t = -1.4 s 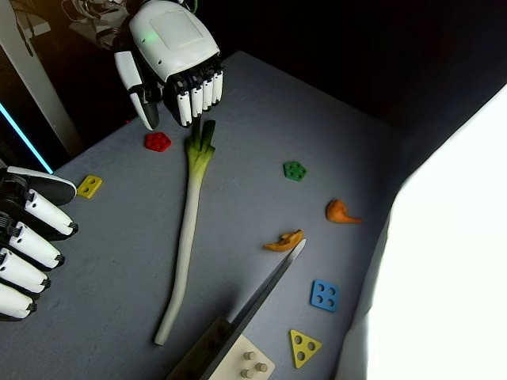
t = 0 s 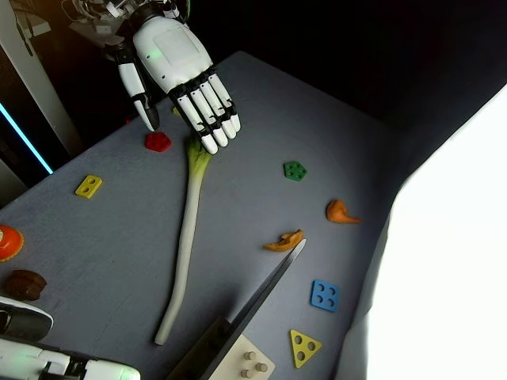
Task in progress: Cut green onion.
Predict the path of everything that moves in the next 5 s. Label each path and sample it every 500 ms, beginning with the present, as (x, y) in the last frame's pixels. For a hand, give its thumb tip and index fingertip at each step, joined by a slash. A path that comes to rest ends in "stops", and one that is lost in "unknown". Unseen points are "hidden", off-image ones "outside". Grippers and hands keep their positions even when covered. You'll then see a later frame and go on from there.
right robot hand: (154, 130)/(214, 153) (144, 136)/(203, 159) (135, 143)/(191, 165) (133, 147)/(188, 169) (136, 150)/(190, 170) (139, 153)/(192, 172) (141, 154)/(193, 172) (144, 154)/(194, 172) (143, 155)/(193, 174) stops

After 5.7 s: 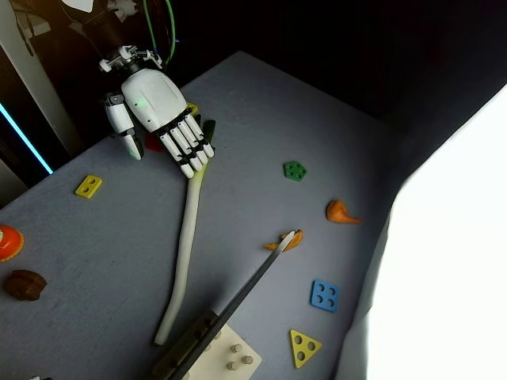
kitchen knife with orange handle: (203, 347) (208, 345) (194, 331) (162, 283) (151, 269) (151, 266) (145, 261) (137, 267) (128, 273) (126, 275) (124, 278)
left robot hand: outside outside (99, 378)/(162, 378) (86, 349)/(154, 371) (75, 313)/(141, 341) (79, 306)/(143, 336) (79, 299)/(146, 328) (68, 307)/(134, 335) (57, 314)/(123, 343) (53, 317)/(119, 344) (49, 320)/(114, 345)

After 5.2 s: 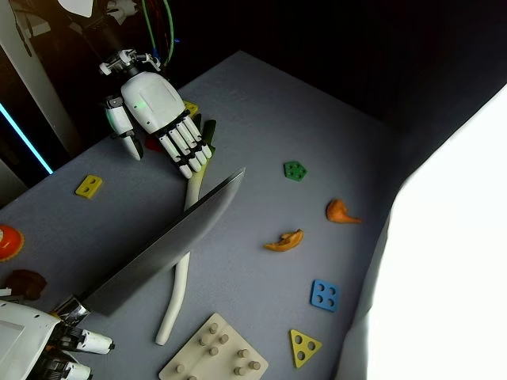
kitchen knife with orange handle: (124, 279) (132, 291) (129, 305) (115, 330) (127, 356) (142, 353) (163, 353) (186, 356) (191, 355) stops
left robot hand: (48, 321)/(113, 346) (54, 328)/(123, 370) (41, 345)/(109, 378) (28, 372)/(83, 378) outside outside outside outside outside outside outside
right robot hand: (139, 160)/(190, 177) (139, 160)/(189, 177) (139, 161)/(189, 177) (139, 161)/(190, 178) (136, 163)/(189, 182) (144, 161)/(198, 182) (151, 158)/(207, 180) (151, 155)/(210, 179) (145, 155)/(205, 180) (142, 154)/(203, 182) (140, 155)/(201, 183)

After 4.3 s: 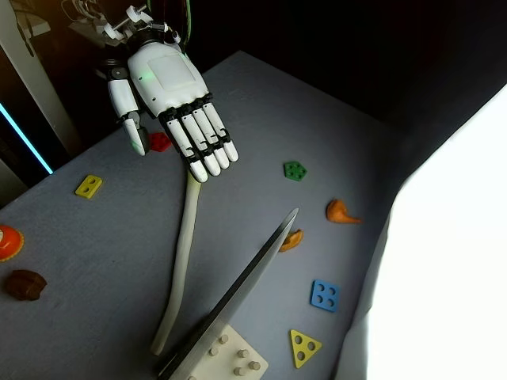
kitchen knife with orange handle: (193, 354) (193, 355) (194, 356) (195, 357) (199, 356) (212, 354) stops
right robot hand: (143, 154)/(204, 181) (141, 155)/(202, 182) (139, 155)/(200, 183) (138, 155)/(199, 184) (139, 155)/(199, 184) (138, 155)/(198, 184) (138, 155)/(198, 184) (136, 155)/(197, 184) (133, 154)/(193, 182) (128, 151)/(183, 177) (123, 148)/(173, 172)

